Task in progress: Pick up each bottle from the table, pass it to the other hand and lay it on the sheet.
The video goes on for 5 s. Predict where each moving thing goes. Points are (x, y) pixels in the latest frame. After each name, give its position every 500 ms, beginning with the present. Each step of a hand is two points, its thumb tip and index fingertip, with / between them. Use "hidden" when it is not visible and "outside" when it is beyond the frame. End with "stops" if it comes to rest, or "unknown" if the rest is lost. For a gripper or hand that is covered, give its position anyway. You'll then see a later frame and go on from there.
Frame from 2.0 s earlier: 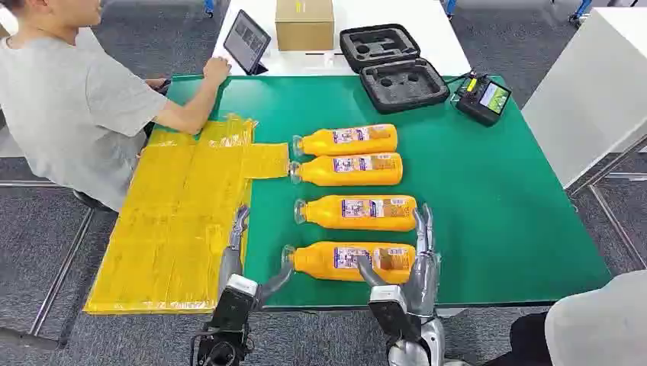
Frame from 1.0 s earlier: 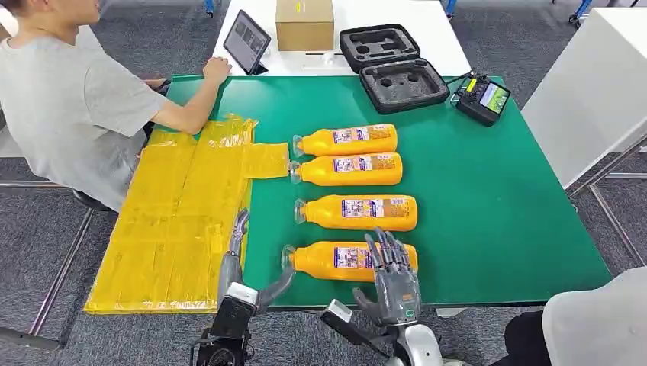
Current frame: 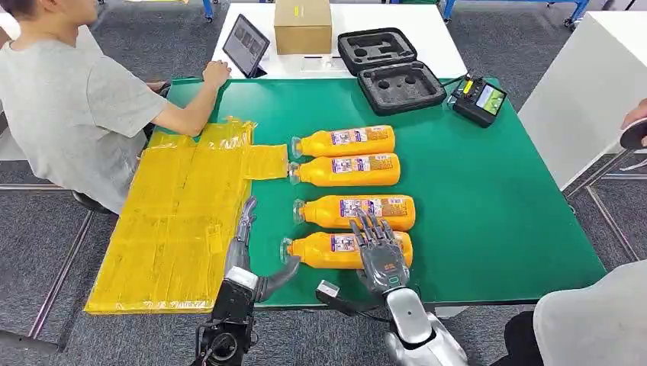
orange detergent bottle: (349, 251) (347, 246) (343, 246) (334, 245) (354, 236) (369, 228) (351, 214) (316, 217) (300, 227) (300, 227) (296, 225)
left robot hand: (298, 258)/(254, 198) (300, 258)/(255, 197) (304, 258)/(260, 195) (304, 256)/(260, 196) (296, 245)/(247, 195) (296, 246)/(250, 196) (322, 266)/(288, 207) (326, 260)/(286, 202) (323, 249)/(281, 205) (323, 243)/(279, 205) (318, 237)/(275, 203)
right robot hand: (359, 273)/(352, 221) (355, 266)/(348, 226) (353, 267)/(344, 227) (343, 269)/(342, 230) (344, 266)/(377, 233) (354, 253)/(393, 228) (344, 243)/(375, 214) (329, 253)/(339, 211) (308, 259)/(318, 215) (305, 259)/(317, 214) (301, 257)/(313, 213)
second person's hand: (641, 142)/(622, 125) (645, 145)/(623, 129) outside outside outside outside outside outside (645, 162)/(643, 149) outside outside

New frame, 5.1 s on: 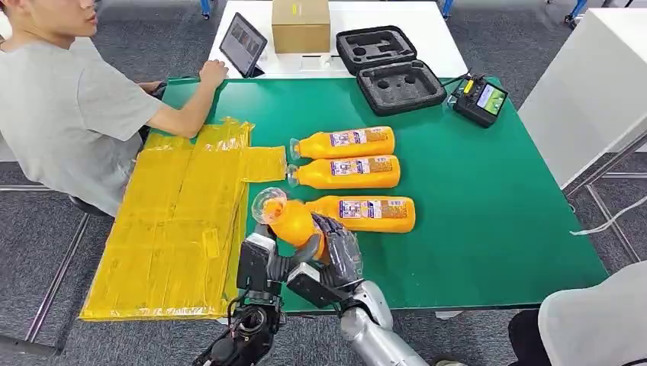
orange detergent bottle: (295, 224) (295, 221) (297, 218) (281, 220) (243, 218) (210, 217) (206, 217) (204, 217) (191, 215) (178, 212) (169, 209)
white and black barcode scanner: hidden hidden hidden hidden hidden hidden (626, 252) (590, 278) (579, 280) (568, 282) (576, 272)
left robot hand: (317, 237)/(275, 203) (317, 232)/(274, 201) (319, 230)/(275, 198) (304, 233)/(257, 200) (271, 233)/(242, 194) (241, 234)/(238, 186) (239, 234)/(238, 184) (237, 233)/(238, 185) (226, 227)/(226, 184) (215, 221)/(213, 183) (206, 216)/(204, 181)
right robot hand: (300, 257)/(312, 213) (300, 254)/(313, 207) (299, 253)/(314, 200) (290, 259)/(320, 201) (290, 261)/(327, 202) (292, 262)/(330, 203) (290, 261)/(327, 201) (290, 261)/(326, 201) stops
second person's hand: outside outside outside outside outside outside (614, 200)/(590, 210) (559, 215)/(532, 227) (547, 216)/(517, 229) (534, 216)/(503, 231) (543, 205)/(510, 220)

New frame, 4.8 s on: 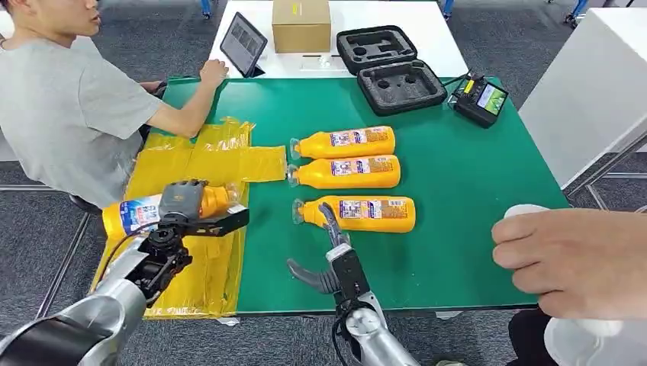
orange detergent bottle: (170, 210) (168, 206) (181, 204) (191, 202) stops
white and black barcode scanner: (561, 283) (604, 251) hidden hidden hidden (643, 57) (629, 64) (610, 72) (599, 82) (582, 96) (565, 106)
left robot hand: (207, 217)/(205, 182) (204, 214)/(202, 180) (216, 214)/(216, 179) (234, 218)/(238, 174) (249, 222)/(251, 167) (263, 220)/(241, 162) (257, 208)/(207, 152) (252, 194)/(183, 139) (257, 191)/(186, 133) (261, 193)/(191, 133) (265, 193)/(197, 132)
right robot hand: (288, 261)/(322, 204) (288, 262)/(323, 206) (288, 262)/(323, 206) (289, 266)/(323, 209) (295, 269)/(323, 212) (321, 257)/(323, 206) (358, 244)/(356, 195) (386, 238)/(386, 188) (392, 238)/(393, 188) (385, 238)/(378, 191) (381, 234)/(373, 190)
second person's hand: (526, 216)/(493, 233) (576, 181)/(543, 194) outside outside outside outside outside (600, 79)/(586, 57) (593, 87)/(574, 66) (577, 98)/(557, 84) (556, 111)/(542, 94)

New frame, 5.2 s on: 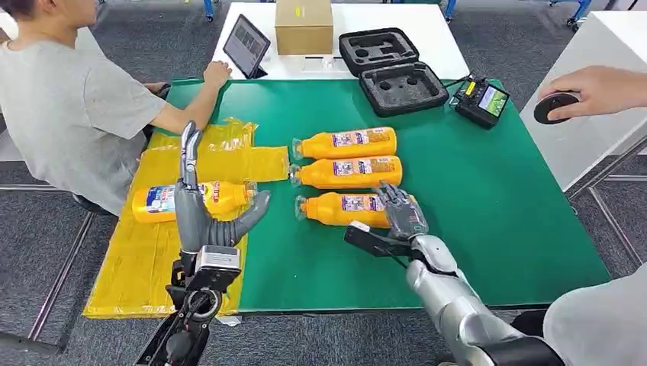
orange detergent bottle: (358, 210) (359, 207) (351, 204) (359, 192) (337, 197) (315, 201) (303, 201) (301, 204) (295, 209) (288, 213) (285, 211)
white and black barcode scanner: (558, 109) (553, 114) (596, 80) hidden hidden (643, 157) hidden hidden hidden hidden hidden
left robot hand: (267, 192)/(199, 131) (287, 191)/(226, 125) (293, 193)/(235, 128) (266, 183)/(197, 133) (293, 204)/(236, 153) (319, 224)/(275, 172) (326, 222)/(277, 184) (329, 224)/(281, 190) (327, 225)/(280, 194) (321, 225)/(277, 195) (315, 220)/(270, 192)
right robot hand: (380, 232)/(374, 188) (384, 226)/(383, 191) (381, 224)/(379, 194) (362, 233)/(381, 196) (342, 239)/(362, 199) (322, 246)/(343, 202) (311, 253)/(327, 203) (308, 254)/(324, 206) (302, 255)/(316, 207) (295, 255)/(308, 208) (290, 257)/(305, 208)
seated person's right hand: (210, 66)/(231, 68) (211, 68)/(233, 70) (208, 68)/(229, 70) (209, 66)/(231, 68) (209, 65)/(230, 67) (208, 64)/(229, 66) (208, 63)/(229, 65) (208, 54)/(229, 57) (242, 73)/(259, 76) (290, 116)/(304, 115) (302, 162)/(326, 155)
second person's hand: (548, 116)/(538, 96) (544, 120)/(534, 101) (592, 72)/(576, 63) (643, 100)/(640, 71) (637, 124)/(632, 118) (632, 149)/(624, 165) outside outside outside outside (644, 167)/(640, 184)

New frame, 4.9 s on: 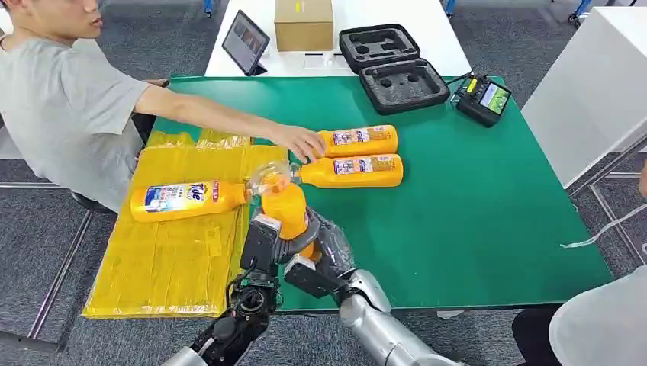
orange detergent bottle: (286, 211) (280, 208) (271, 208) (245, 212) (215, 221) (208, 233) (203, 242) (205, 241) (208, 239) (211, 238) (215, 238)
orange detergent bottle: (349, 172) (349, 172) (350, 172) (355, 176) (360, 188) (360, 207) (360, 223) stops
orange detergent bottle: (347, 143) (347, 143) (347, 143) (347, 143) (347, 143) (347, 143) (347, 143) (347, 144) (347, 145) (349, 152) (355, 167)
white and black barcode scanner: hidden (645, 170) (641, 149) (638, 142) (638, 139) (637, 134) (635, 129) (633, 129) (630, 129) (628, 129) (626, 131)
left robot hand: (316, 220)/(272, 192) (311, 220)/(264, 190) (299, 222)/(256, 187) (265, 231)/(236, 187) (230, 242)/(220, 197) (225, 252)/(226, 209) (221, 260)/(231, 218) (224, 259)/(234, 217) (227, 257)/(236, 216) (228, 256)/(239, 214) (228, 253)/(242, 210)
right robot hand: (291, 257)/(306, 209) (285, 260)/(301, 202) (283, 272)/(301, 211) (288, 286)/(308, 222) (291, 286)/(314, 224) (292, 286)/(314, 224) (293, 287)/(315, 225) (296, 290)/(319, 228) (299, 292)/(322, 231) (304, 293)/(327, 232) (309, 289)/(333, 230)
seated person's right hand: (303, 158)/(325, 153) (299, 179)/(330, 167) (302, 181)/(333, 171) (307, 184)/(338, 176) (310, 195)/(342, 187) (308, 211)/(341, 201) (307, 223)/(341, 211) (314, 217)/(345, 205) (320, 211)/(348, 200) (323, 199)/(349, 186) (319, 180)/(347, 162)
second person's hand: (645, 170)/(641, 186) (639, 154)/(635, 177) (628, 139)/(629, 161) (623, 133)/(625, 155) (620, 133)/(622, 153) (619, 128)/(621, 150) (619, 124)/(619, 144) (626, 121)/(612, 134) (634, 119)/(606, 123) (637, 118)/(601, 117) (634, 120)/(598, 120)

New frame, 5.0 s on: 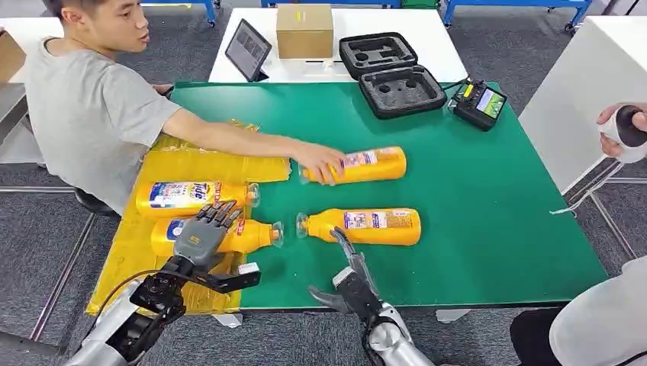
orange detergent bottle: (194, 198) (191, 197) (193, 191) (201, 158) (210, 125) (216, 98) stops
orange detergent bottle: (215, 238) (211, 244) (210, 238) (207, 206) (205, 174) (204, 145) (208, 127) stops
orange detergent bottle: (355, 167) (356, 184) (356, 183) (357, 183) (357, 182) (358, 182) (358, 182) (357, 186) (355, 192) (352, 193) (348, 180)
white and black barcode scanner: (626, 131) (633, 142) (638, 145) hidden hidden hidden (635, 78) (628, 84) (617, 95) (614, 104) (618, 111)
left robot hand: (228, 253)/(242, 210) (214, 268)/(232, 221) (215, 272)/(229, 225) (227, 265)/(222, 210) (240, 257)/(216, 195) (250, 253)/(210, 185) (252, 262)/(210, 196) (255, 270)/(213, 204) (258, 277)/(217, 209) (264, 270)/(222, 202) (268, 274)/(227, 205)
right robot hand: (309, 289)/(333, 230) (312, 288)/(336, 228) (313, 286)/(334, 228) (311, 283)/(322, 227) (308, 280)/(310, 226) (313, 277)/(307, 223) (344, 273)/(343, 218) (362, 267)/(364, 213) (370, 260)/(373, 206) (374, 248)/(373, 197) (370, 238)/(363, 199)
seated person's right hand: (319, 180)/(347, 162) (307, 177)/(330, 160) (230, 141)/(249, 131) (208, 149)/(232, 136) (186, 157)/(215, 141) (185, 173)/(216, 154) (269, 221)/(289, 198) (303, 229)/(319, 204) (301, 208)/(321, 184) (254, 114)/(270, 97) (150, 66)/(159, 54)
seated person's left hand: (163, 92)/(174, 86) (157, 95)/(170, 85) (156, 101)/(171, 85) (166, 98)/(185, 84) (176, 95)/(198, 83) (185, 92)/(208, 83) (188, 89)/(207, 81) (188, 88)/(206, 81) (187, 89)/(204, 82) (160, 61)/(174, 50) (148, 97)/(157, 90)
second person's hand: (634, 120)/(598, 120) (640, 130)/(610, 133) (622, 132)/(620, 153) outside outside outside (638, 84)/(620, 62) (628, 90)/(610, 70) (611, 99)/(593, 84) (606, 109)/(589, 94) (610, 117)/(593, 102)

